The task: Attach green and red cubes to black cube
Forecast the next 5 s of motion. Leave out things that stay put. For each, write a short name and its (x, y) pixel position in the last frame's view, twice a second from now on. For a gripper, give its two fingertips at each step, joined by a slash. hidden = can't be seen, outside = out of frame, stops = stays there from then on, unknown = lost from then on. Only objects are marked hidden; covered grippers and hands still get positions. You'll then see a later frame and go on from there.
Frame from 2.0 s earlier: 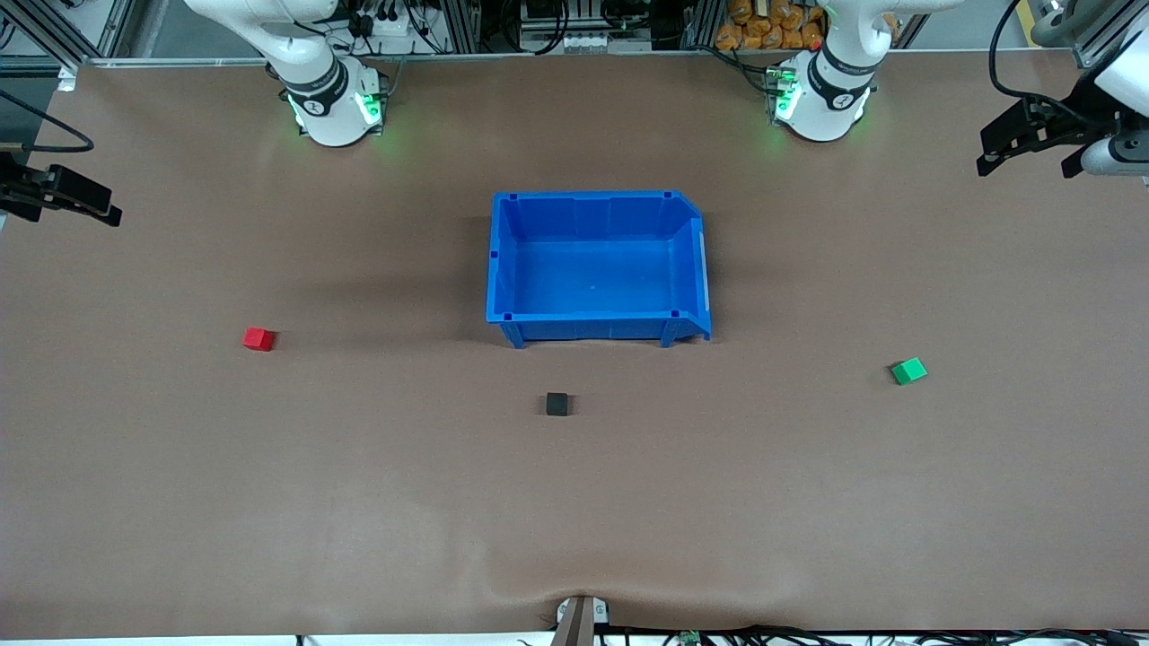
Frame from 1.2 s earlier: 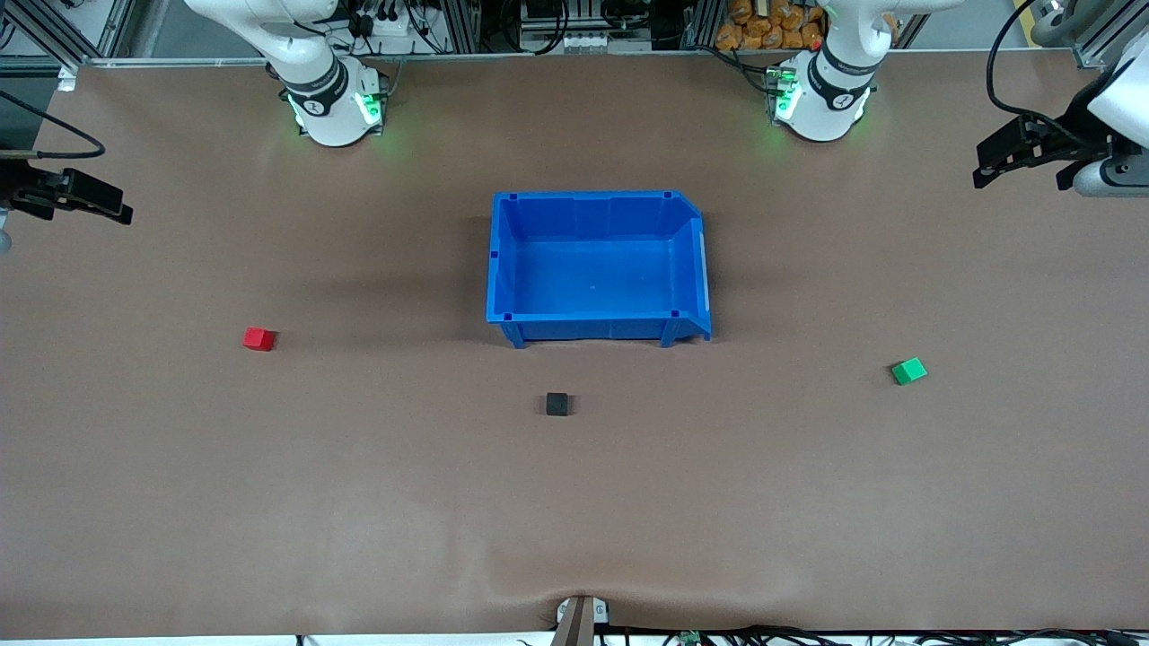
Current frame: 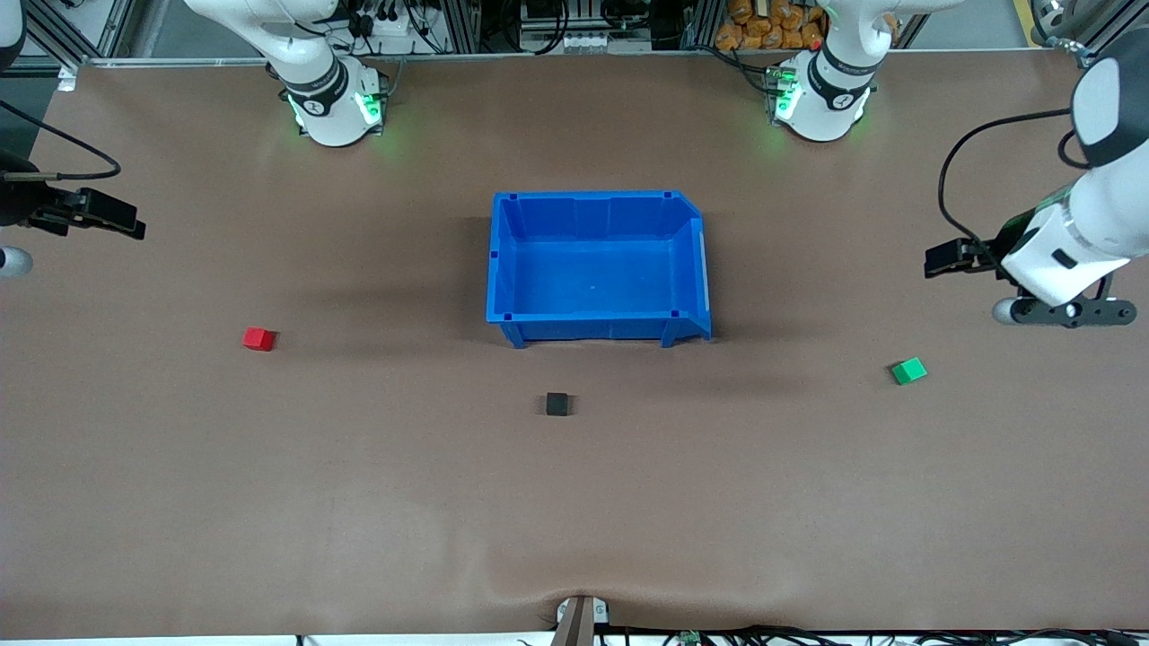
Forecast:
left gripper: (144, 239)/(145, 226) (153, 249)/(154, 237) (166, 260)/(168, 249) (174, 273)/(174, 262) (183, 286)/(183, 275) (191, 299)/(191, 289) (195, 308)/(197, 297) (200, 316)/(202, 306) (210, 324)/(212, 315) (218, 331)/(220, 321) (225, 338)/(227, 328)
right gripper: (926, 276)/(925, 266) (907, 305)/(905, 294) (909, 338)/(907, 326) (893, 357)/(891, 346) (895, 368)/(891, 356) (897, 379)/(892, 367) (898, 384)/(892, 373) (899, 386)/(894, 373) stops

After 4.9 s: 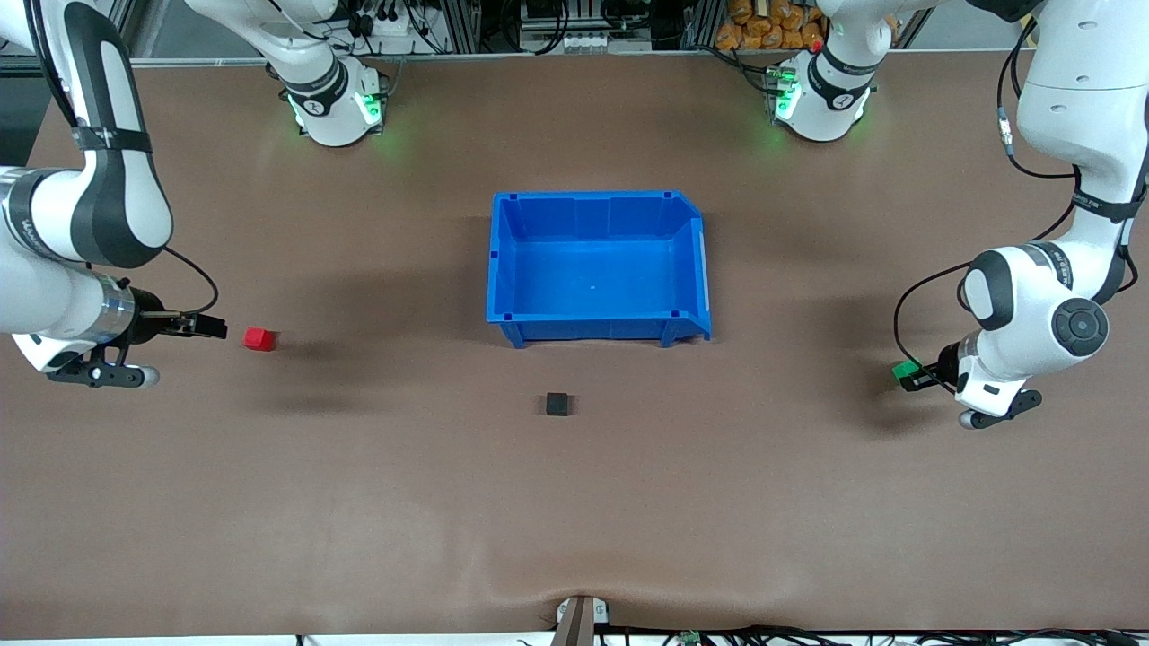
green cube: (908, 371) (908, 373) (896, 384) (815, 395) (733, 406) (680, 408) (631, 409) (599, 408) (589, 406) (580, 404) (592, 397)
left gripper: (224, 337)/(226, 327) (230, 345)/(230, 334) (235, 352)/(235, 339) (244, 354)/(244, 342) (254, 357)/(254, 344) (256, 359)/(256, 346) (258, 361)/(258, 349) (260, 361)/(260, 349) (264, 358)/(264, 347) stops
right gripper: (907, 389)/(899, 377) (907, 391)/(899, 379) (901, 402)/(890, 388) (822, 415)/(813, 396) (744, 427)/(735, 404) (691, 429)/(684, 404) (643, 429)/(637, 403) (611, 428)/(606, 401) (600, 426)/(596, 398) (589, 424)/(585, 395) (601, 420)/(596, 389)

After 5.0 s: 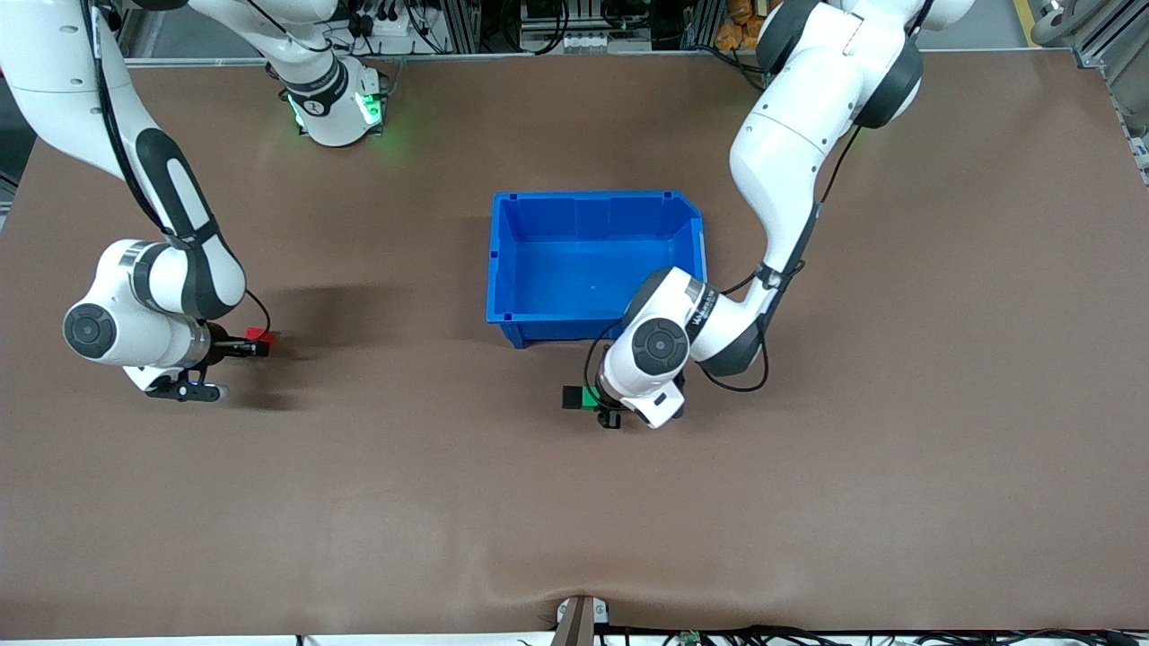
red cube: (259, 339) (257, 337) (259, 336) (262, 334) (266, 334) (275, 337) (287, 339) (299, 344) (311, 348) (323, 352) (337, 358)
green cube: (592, 397) (605, 409) (598, 416) (590, 423) stops
black cube: (573, 397) (585, 409) (578, 416) (570, 423) stops
left gripper: (267, 355)/(267, 345) (266, 353)/(266, 343) (267, 354)/(268, 343) (267, 355)/(271, 343) (269, 357)/(275, 343) (271, 362)/(282, 345) (278, 368)/(293, 346) (289, 372)/(303, 351) (300, 377)/(314, 355) (311, 381)/(325, 359) (323, 387)/(337, 363)
right gripper: (601, 420)/(596, 389) (614, 431)/(609, 400) (607, 435)/(603, 405) (601, 439)/(597, 410) (600, 445)/(596, 415) (627, 445)/(632, 413) (697, 416)/(706, 400) (790, 370)/(794, 354) (884, 323)/(883, 308) (968, 282)/(962, 267) (991, 271)/(985, 257)

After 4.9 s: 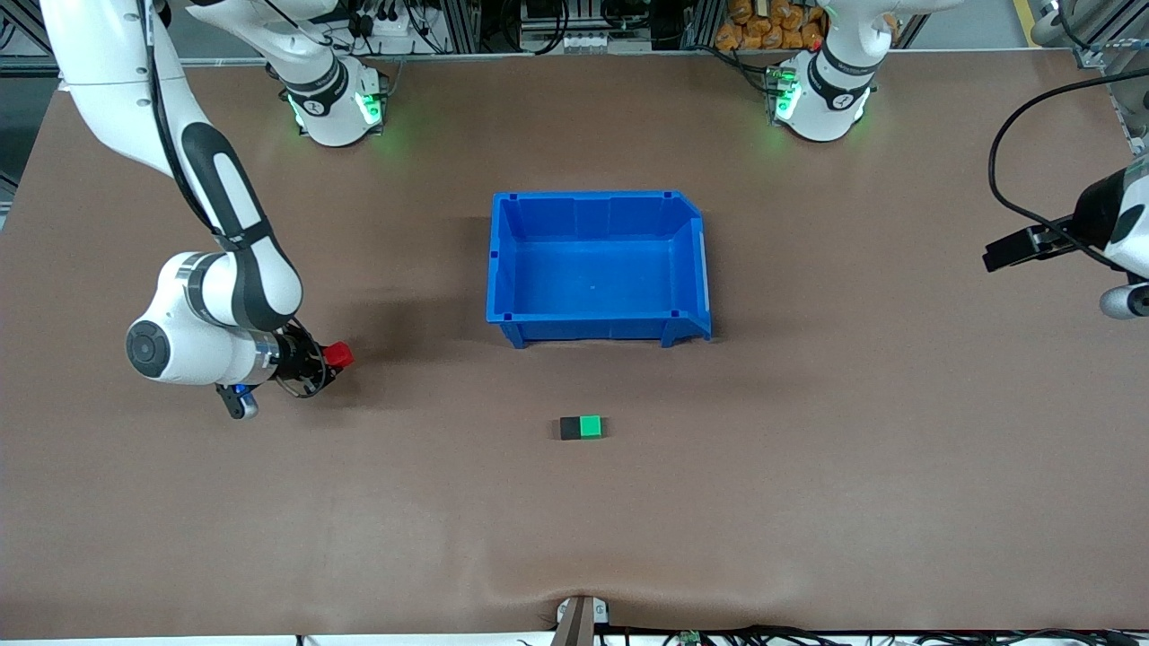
red cube: (336, 357) (347, 361) (359, 368) (379, 379) (393, 387) (408, 391) (424, 396) (433, 401) (448, 407) (463, 411) (476, 415)
left gripper: (321, 386)/(336, 362) (330, 391)/(343, 364) (344, 395)/(352, 363) (366, 403)/(371, 368) (380, 410)/(386, 375) (395, 414)/(400, 379) (411, 419)/(417, 383) (421, 423)/(426, 389) (436, 427)/(441, 392) (450, 431)/(455, 397) (463, 434)/(470, 400)
right gripper: (989, 271)/(984, 257) (1000, 271)/(995, 257) (979, 265)/(973, 250) (962, 239)/(957, 225) (956, 220)/(952, 206) (955, 214)/(951, 200) stops

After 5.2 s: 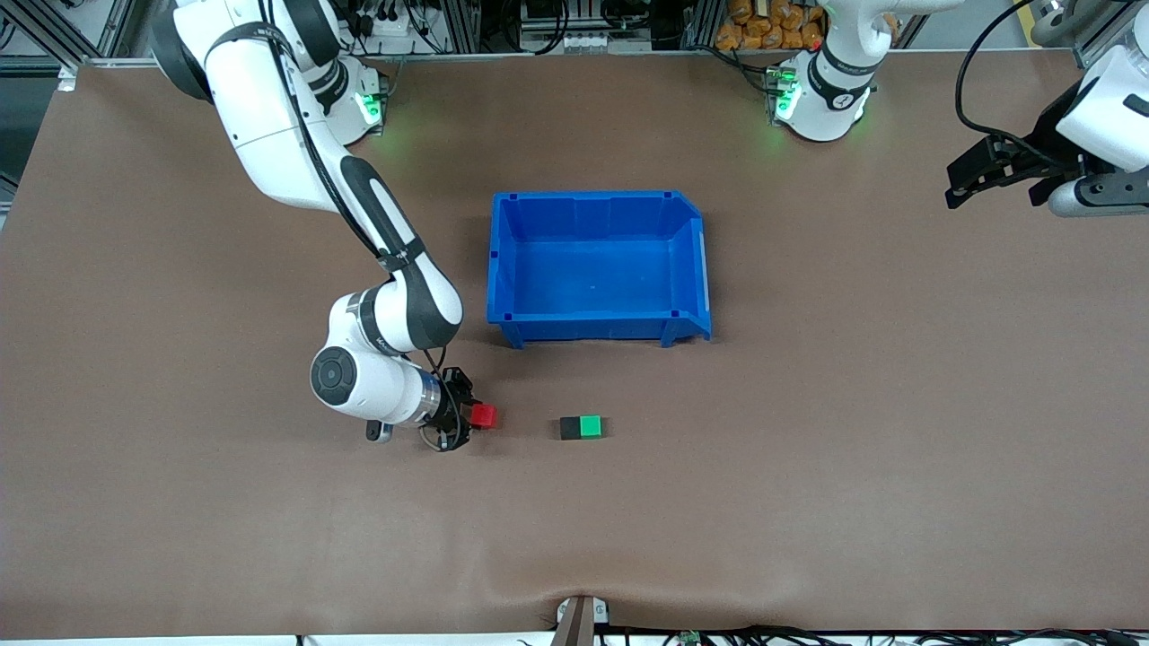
red cube: (481, 416) (490, 420) (505, 424) (515, 427) (531, 427) (540, 427) (547, 427) stops
left gripper: (469, 436)/(476, 402) (478, 440)/(485, 406) (492, 441)/(499, 409) (503, 443)/(510, 413) (517, 443)/(526, 413) (528, 443)/(535, 411) (533, 443)/(542, 410) (538, 441)/(546, 409) stops

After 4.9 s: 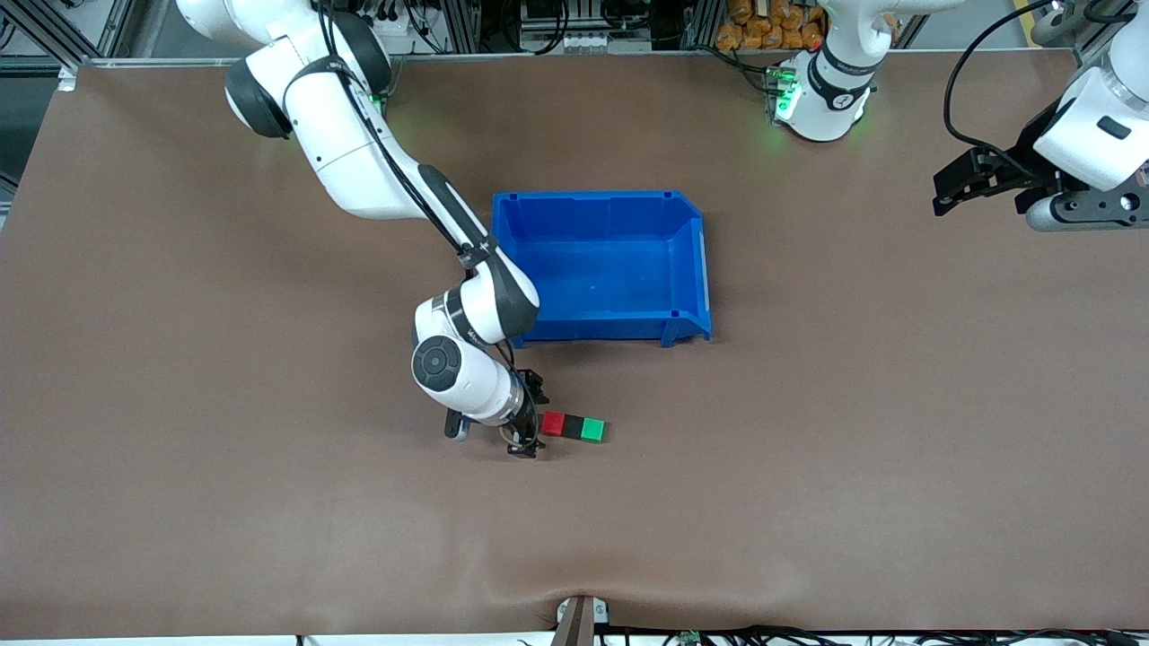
left gripper: (542, 447)/(548, 402) (540, 452)/(546, 398) (535, 455)/(541, 401) (528, 457)/(533, 403) (519, 459)/(522, 405) (509, 461)/(510, 406) (500, 463)/(497, 407) (487, 467)/(481, 410) (475, 471)/(465, 416) (459, 467)/(443, 413) (439, 461)/(426, 424)

